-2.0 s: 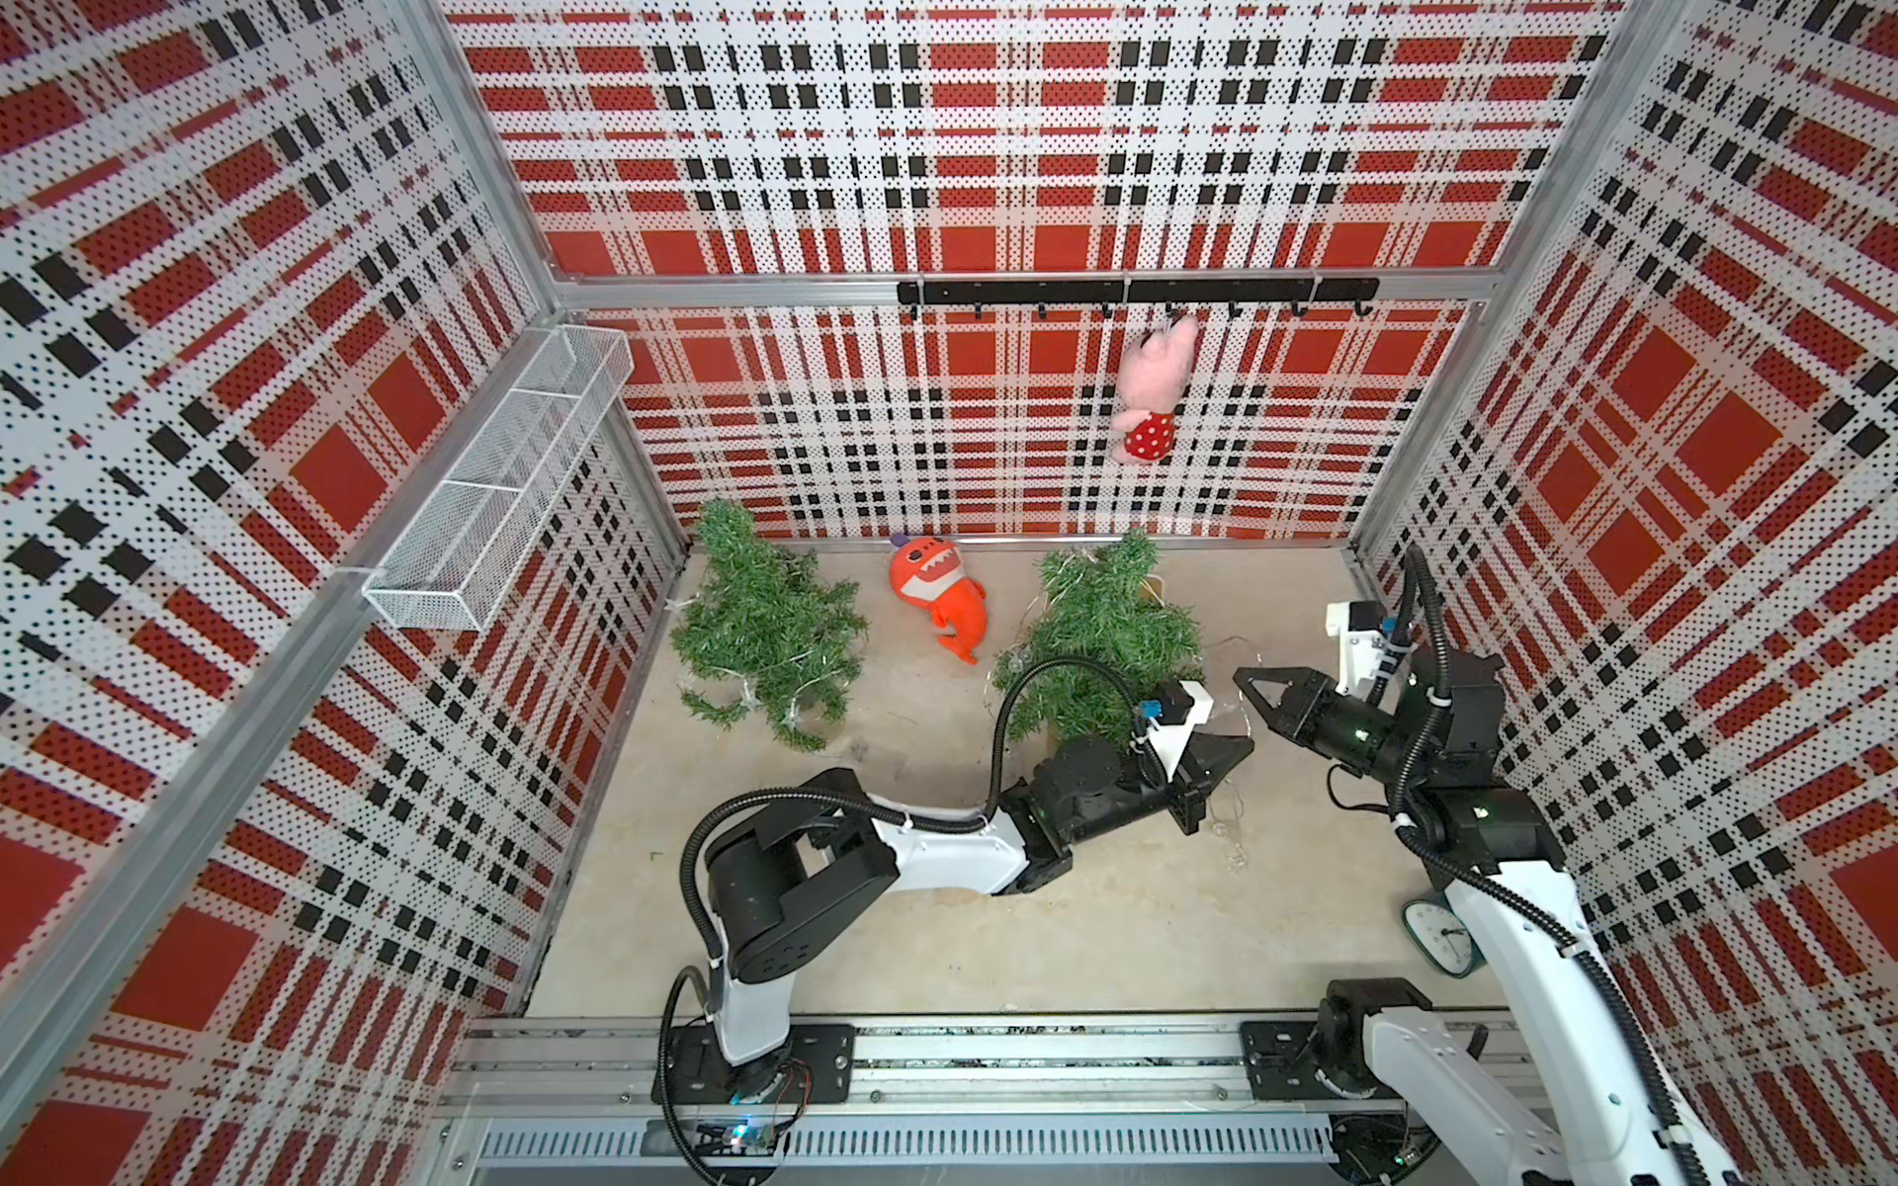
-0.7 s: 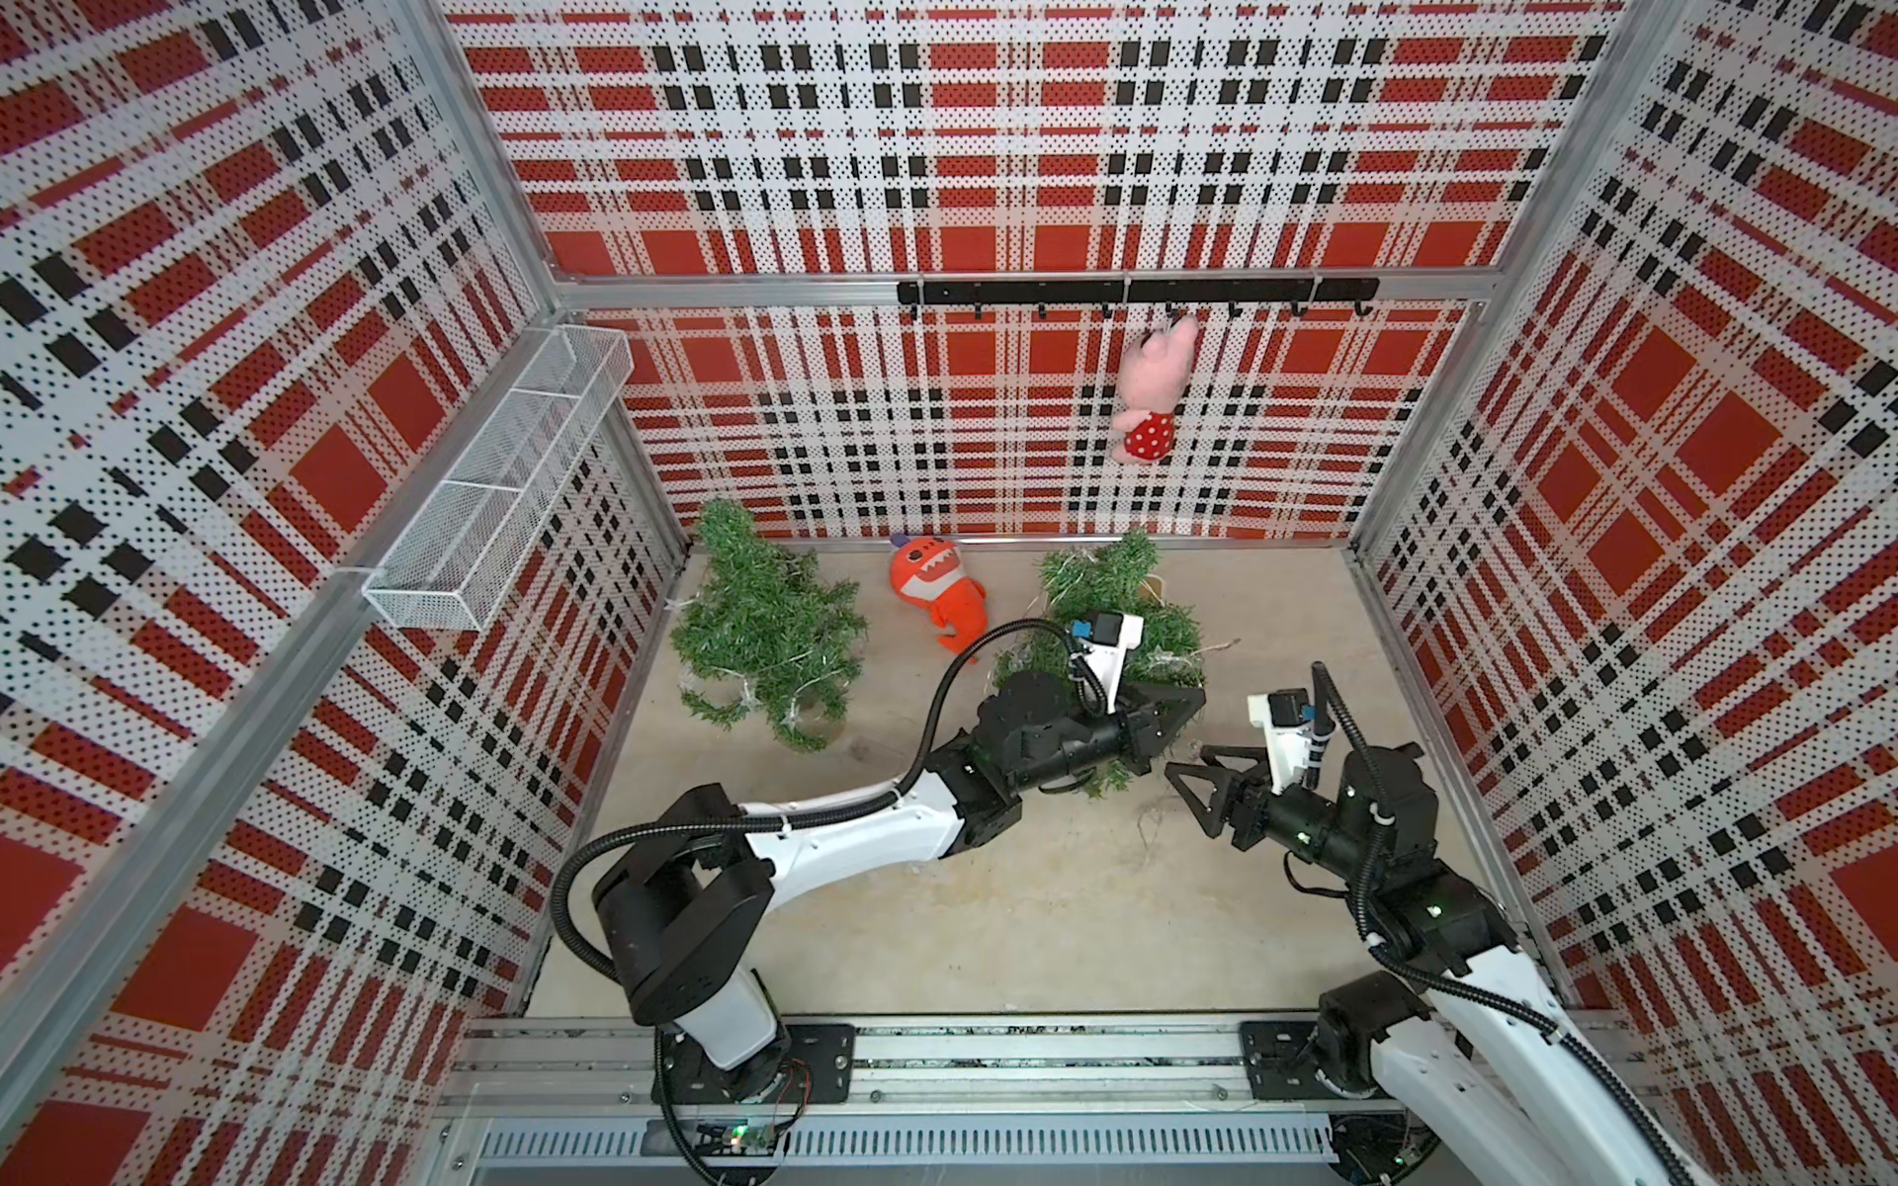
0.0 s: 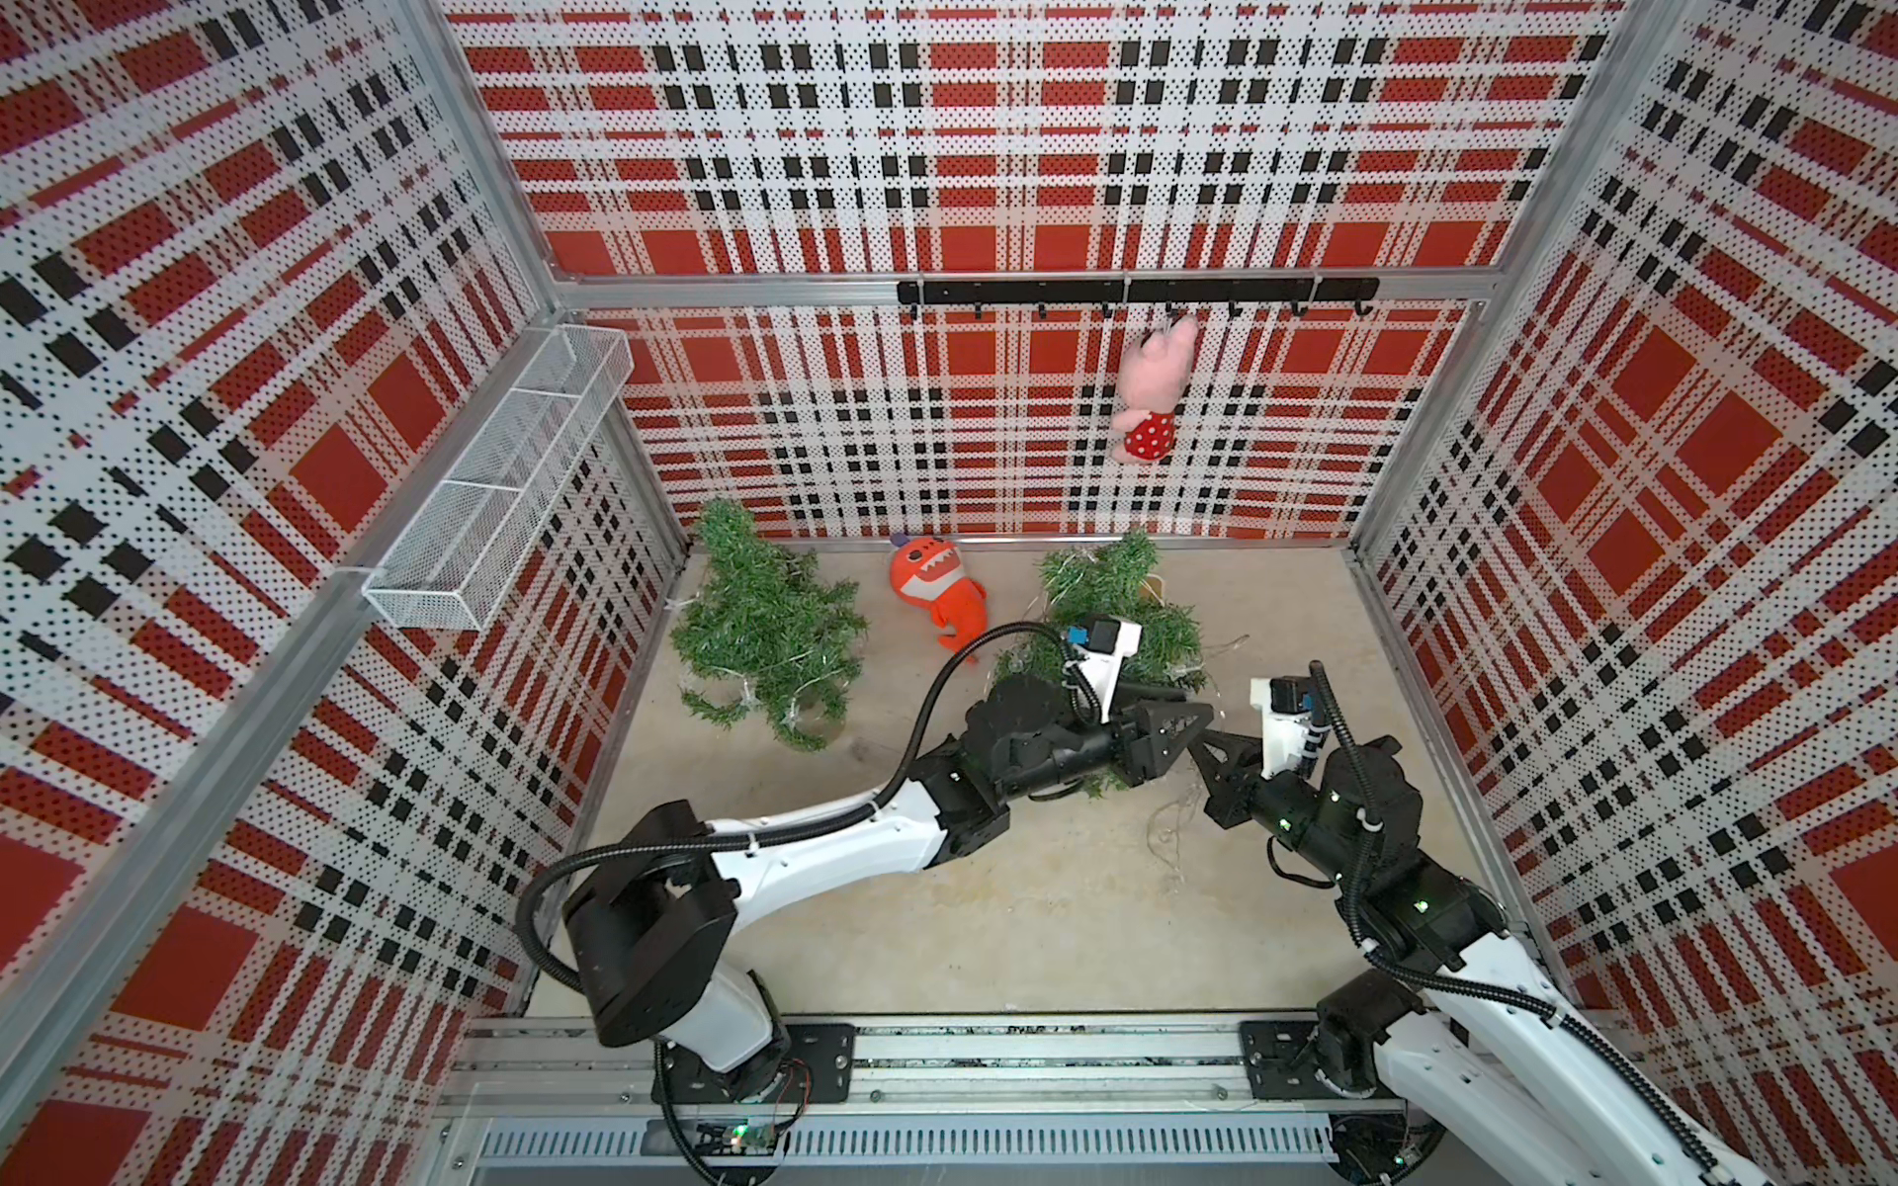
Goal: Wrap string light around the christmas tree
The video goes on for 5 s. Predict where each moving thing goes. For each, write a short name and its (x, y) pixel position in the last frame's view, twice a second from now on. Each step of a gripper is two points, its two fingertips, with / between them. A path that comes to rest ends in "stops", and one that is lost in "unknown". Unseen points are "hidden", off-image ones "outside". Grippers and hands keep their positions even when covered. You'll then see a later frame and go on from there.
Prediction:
string light with battery box: (1133, 723) (1136, 723) (1136, 721) (1136, 725) (1134, 726) (1136, 738) (1130, 738) (1121, 732) (1081, 695) (1064, 674) (1059, 656)
robot's left gripper: (1183, 697)/(1210, 714) (1171, 780)/(1211, 826) (1203, 787)/(1210, 794) (1238, 808)/(1241, 812) (1181, 842)/(1186, 849) (1182, 808)/(1185, 812) (1130, 806)/(1175, 851) (1184, 825)/(1190, 832) (1020, 728)/(1021, 729) (963, 617)/(964, 617) (963, 561)/(964, 561)
robot's right gripper: (1184, 735)/(1187, 734) (1190, 705)/(1192, 704) (1190, 704)/(1192, 704) (1189, 712)/(1190, 713) (1197, 699)/(1198, 700) (1182, 711)/(1184, 712) (1158, 716)/(1160, 716) (1159, 703)/(1160, 703) (1131, 707)/(1152, 715) (1175, 671)/(1220, 677) (1194, 592)/(1244, 597)

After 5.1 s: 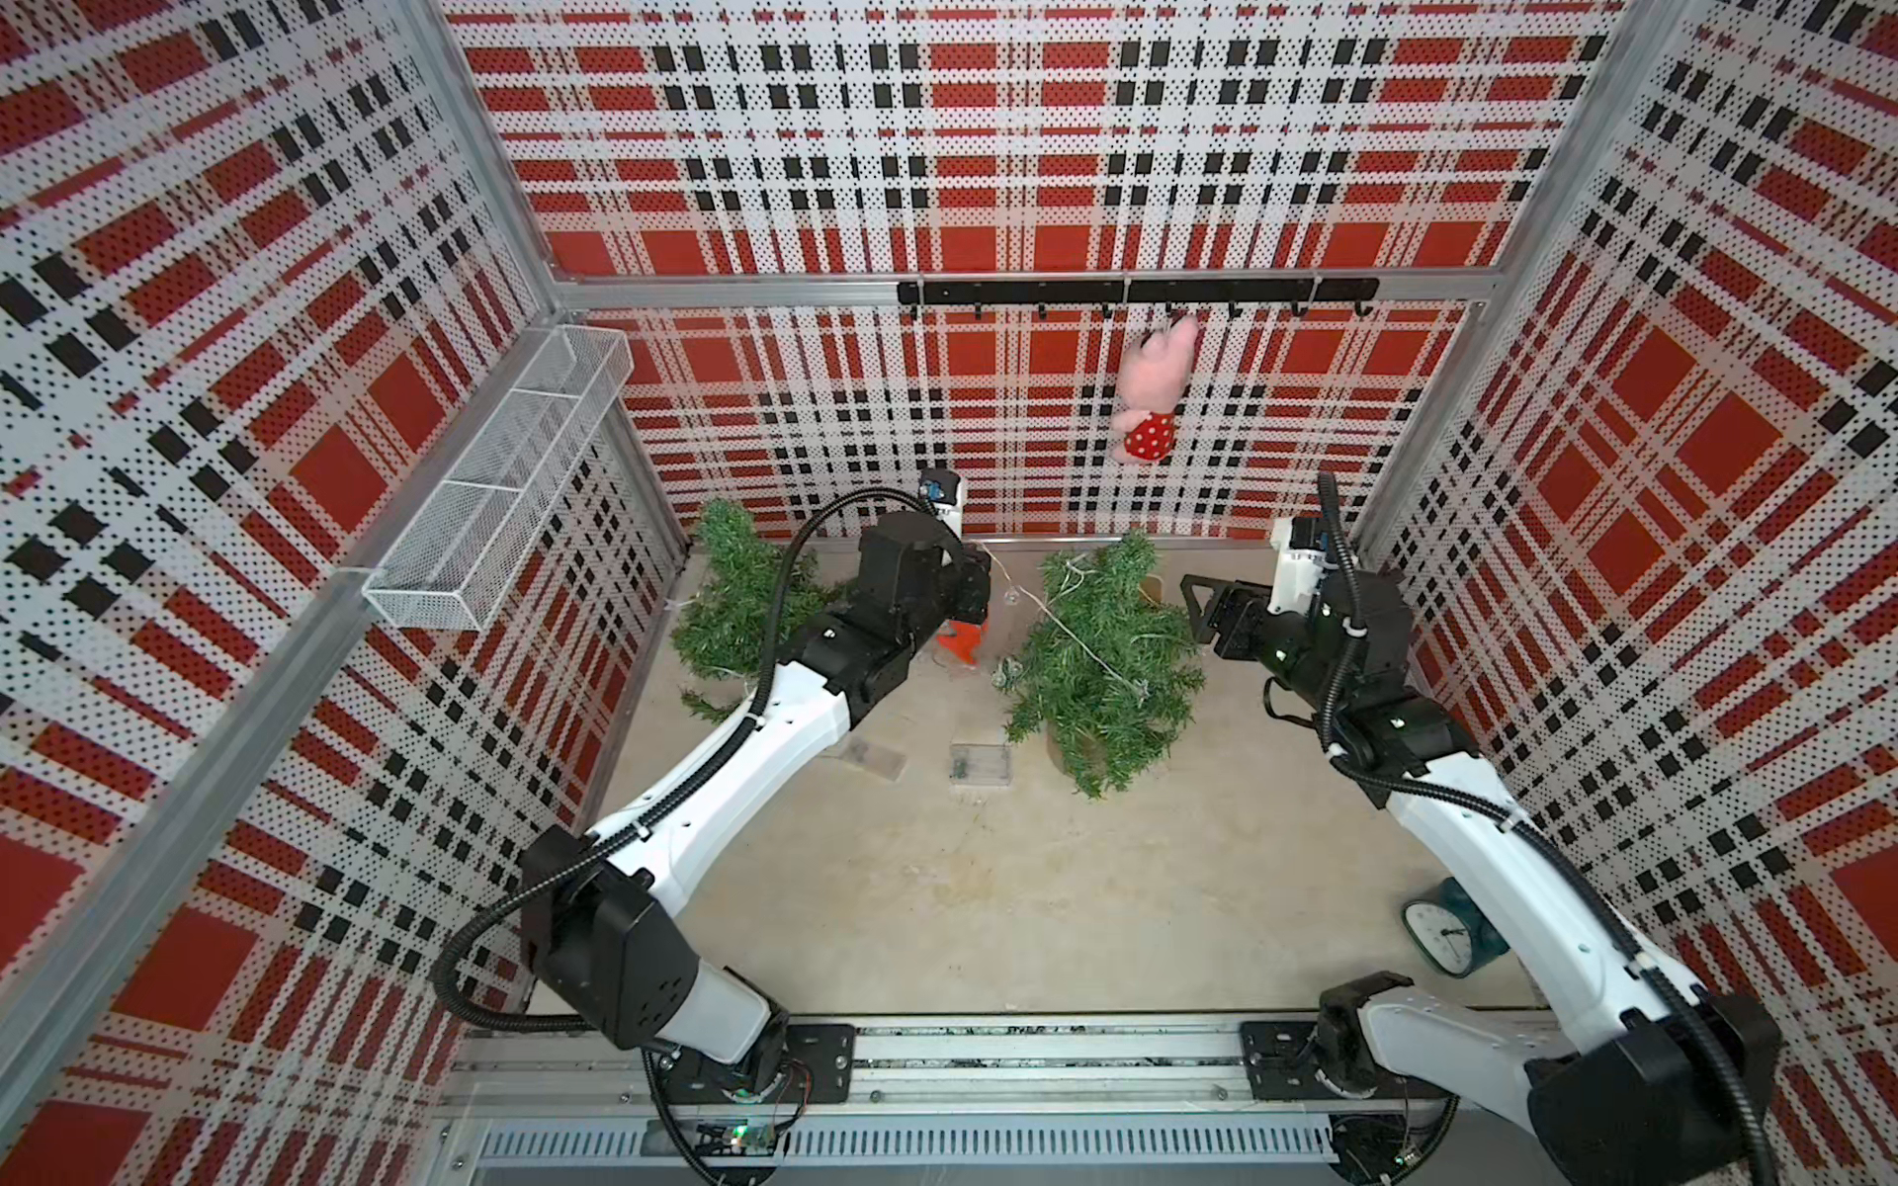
string light with battery box: (1059, 652) (1053, 639) (1053, 628) (1062, 625) (1068, 622) (1073, 620) (1077, 621) (1081, 623) stops
robot's left gripper: (973, 550)/(975, 550) (969, 528)/(971, 529) (969, 433)/(973, 435) (1021, 390)/(1025, 393) (1073, 407)/(1076, 408) (1113, 373)/(1115, 375) (1131, 387)/(1134, 390) (1129, 402)/(1134, 406) (1106, 441)/(1120, 454) (1046, 449)/(1087, 477) (982, 561)/(1025, 582)
robot's right gripper: (1186, 580)/(1234, 586) (1210, 546)/(1247, 554) (1171, 556)/(1190, 559) (1149, 553)/(1162, 551) (1105, 570)/(1121, 554) (1093, 559)/(1115, 522) (1084, 544)/(1097, 515) (1075, 530)/(1079, 525) (1100, 476)/(1102, 475) (1109, 454)/(1111, 454) (1114, 445)/(1116, 444)

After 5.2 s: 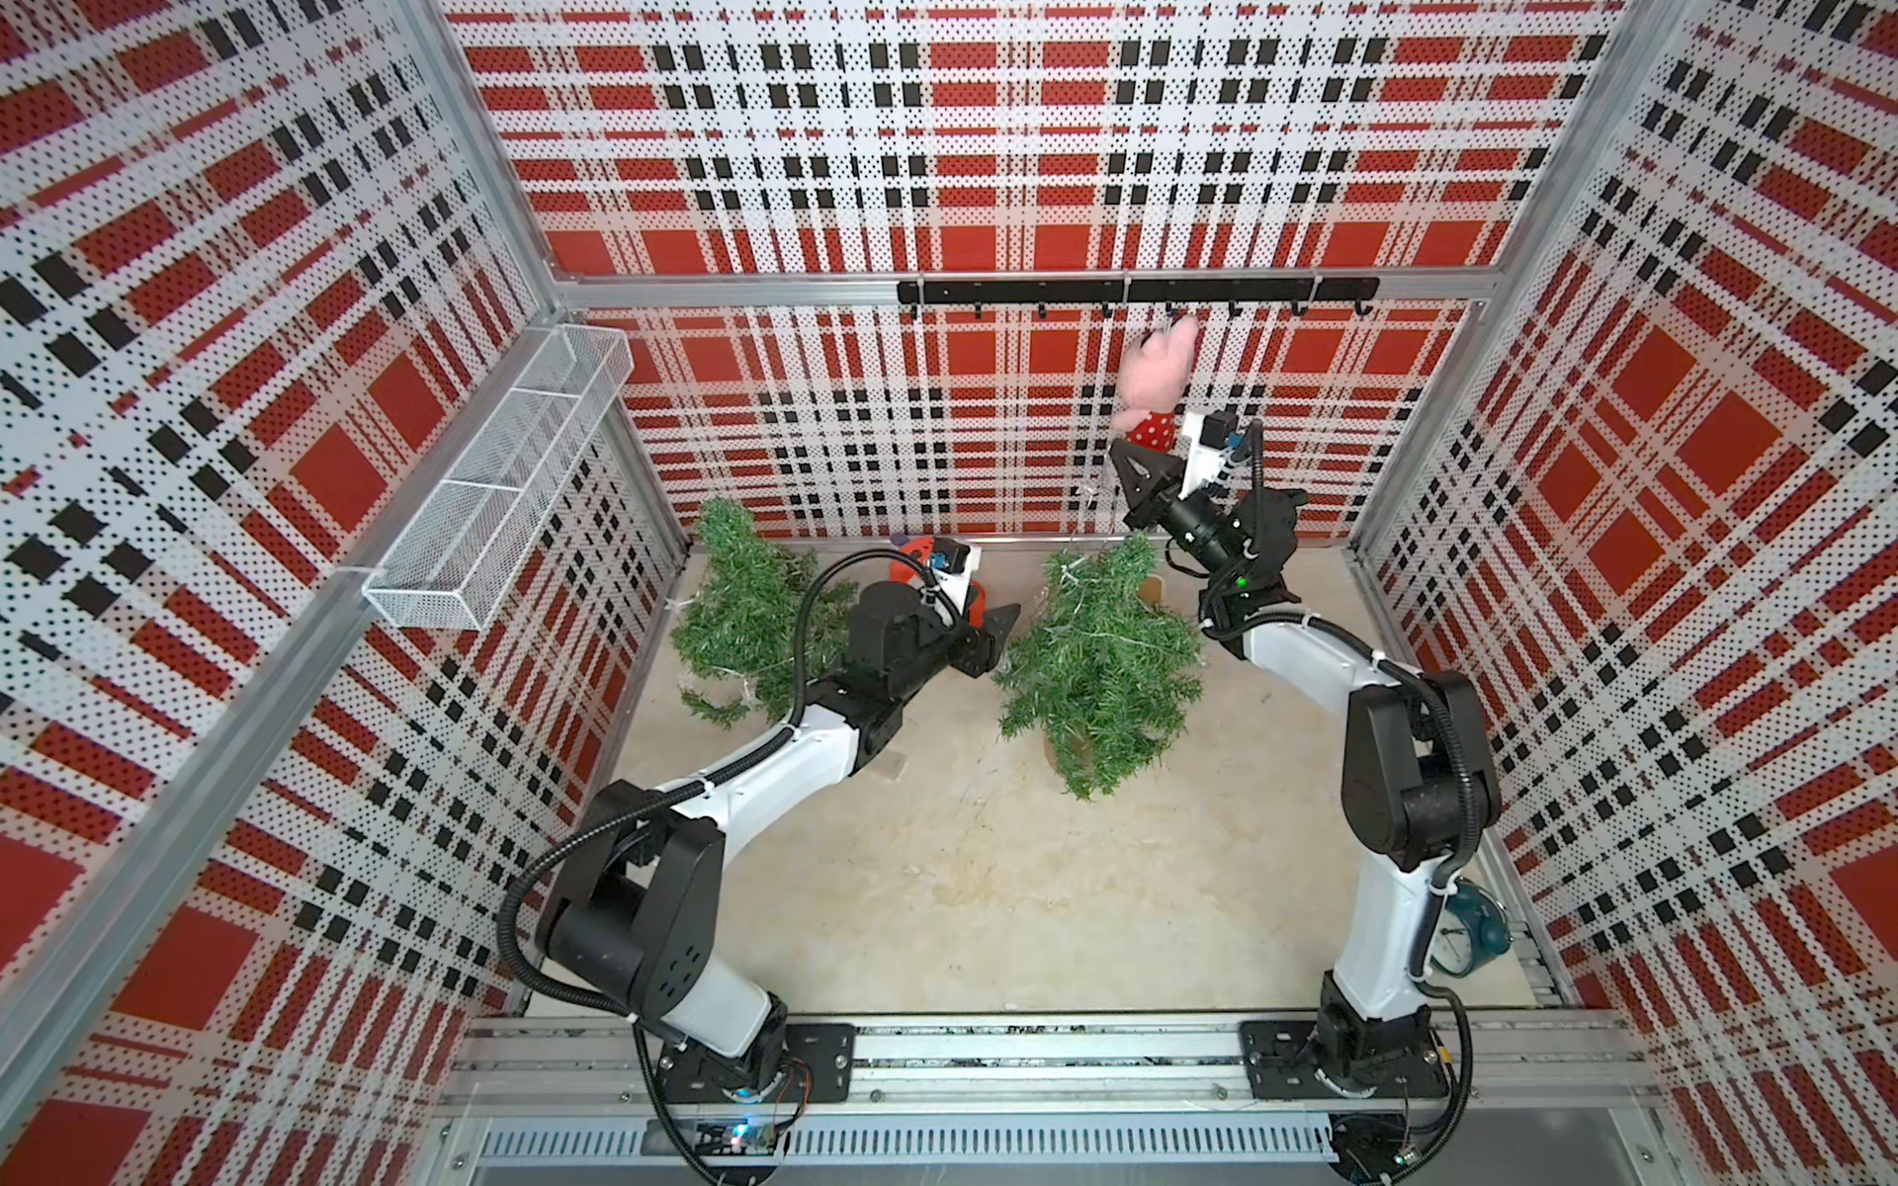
string light with battery box: (1097, 623) (1104, 621) (1121, 616) (1135, 627) (1148, 635) (1134, 647) (1120, 659) (1123, 674) (1122, 678) stops
robot's left gripper: (977, 592)/(1017, 610) (990, 619)/(1017, 632) (993, 625)/(1015, 635) (970, 610)/(1004, 624) (965, 606)/(1008, 622) (1103, 712)/(1152, 759) (1109, 647)/(1158, 686) (1117, 644)/(1134, 657) (1101, 657)/(1110, 665) (1114, 662)/(1123, 669) (1124, 664)/(1133, 671)
robot's right gripper: (1115, 443)/(1116, 442) (1134, 427)/(1136, 426) (1198, 428)/(1201, 427) (1284, 483)/(1287, 482) (1334, 545)/(1337, 545) (1190, 624)/(1193, 623) (1103, 639)/(1104, 638) (1089, 641)/(1090, 639) (1115, 664)/(1142, 641) (1185, 742)/(1223, 735) (1130, 776)/(1169, 768)

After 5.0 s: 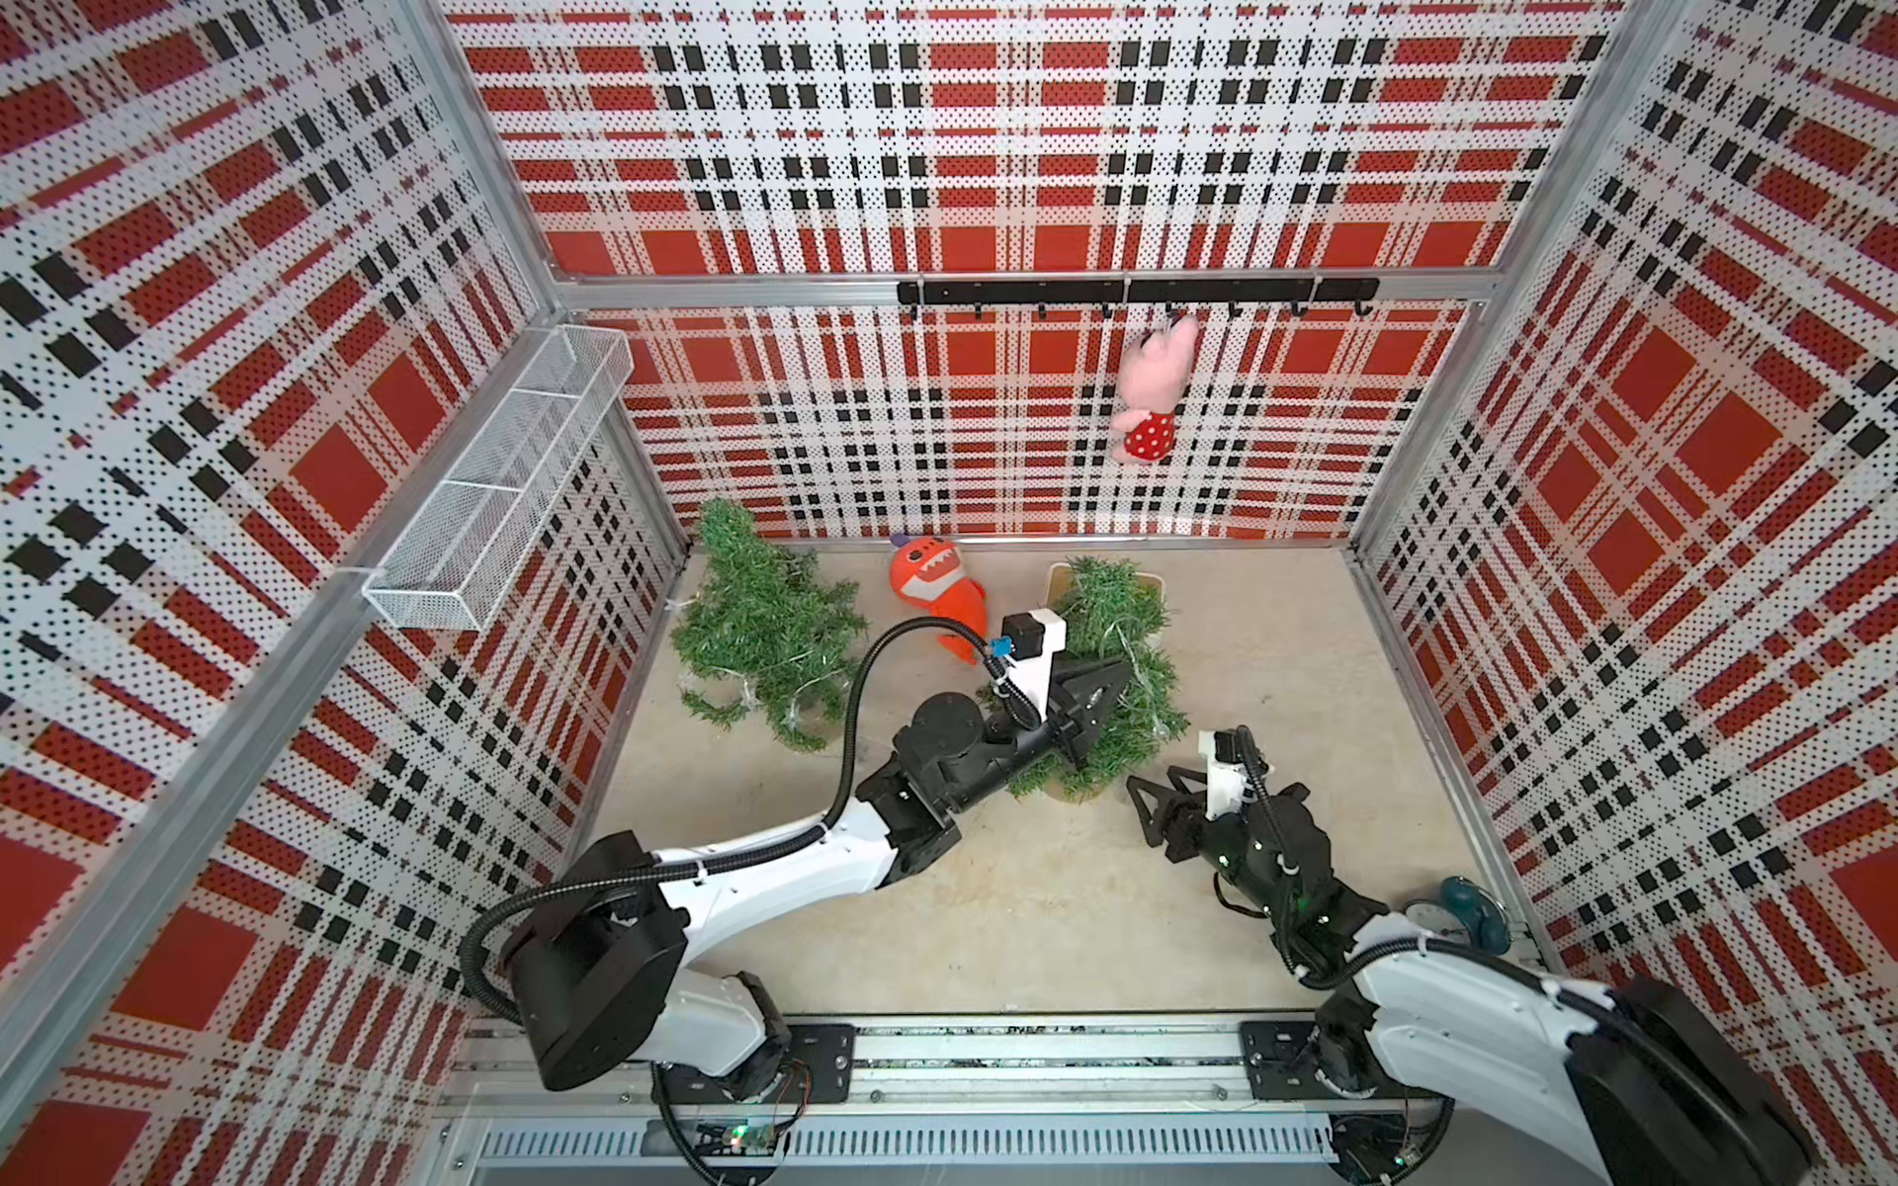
string light with battery box: (1130, 688) (1133, 691) (1201, 652) (1192, 670) (1137, 690) (1133, 703) stops
robot's left gripper: (1123, 663)/(1132, 671) (1125, 655)/(1135, 662) (1160, 673)/(1169, 682) (1151, 676)/(1161, 685) (1018, 640)/(1029, 645) (1035, 682)/(1045, 686) (1044, 685)/(1056, 690) (985, 658)/(1032, 675) (936, 667)/(985, 683) (867, 713)/(932, 720) (774, 685)/(843, 676)
robot's right gripper: (1130, 779)/(1170, 771) (1173, 736)/(1175, 736) (1323, 554)/(1326, 554) (1275, 557)/(1277, 557) (1165, 620)/(1167, 619) (1136, 682)/(1152, 673) (1182, 696)/(1223, 679) (1197, 683)/(1239, 678) (1213, 685)/(1262, 693) (1266, 700)/(1328, 715) (1264, 698)/(1327, 710)

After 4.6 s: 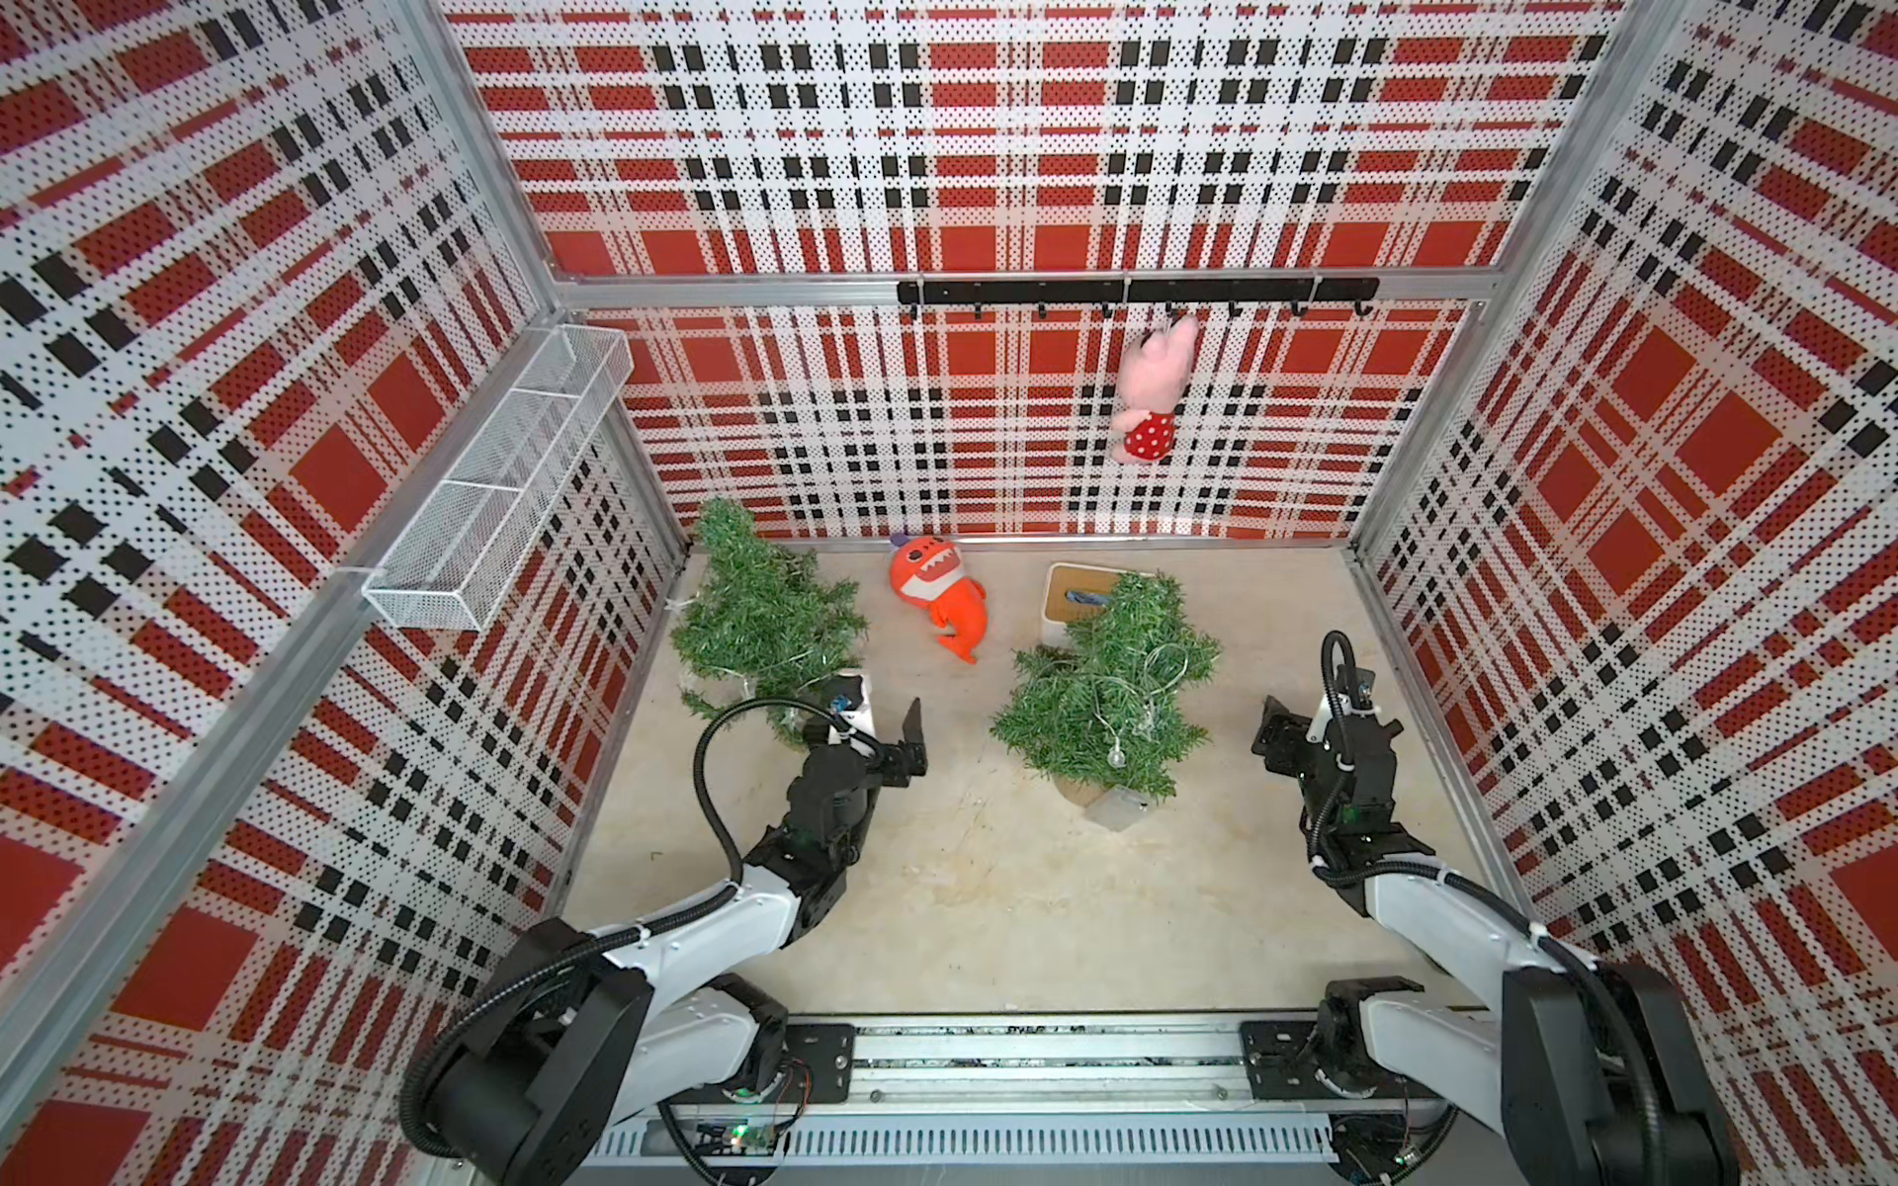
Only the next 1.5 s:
robot's left gripper: (845, 700)/(913, 702) (761, 687)/(832, 677) (717, 709)/(789, 693) (726, 698)/(800, 681)

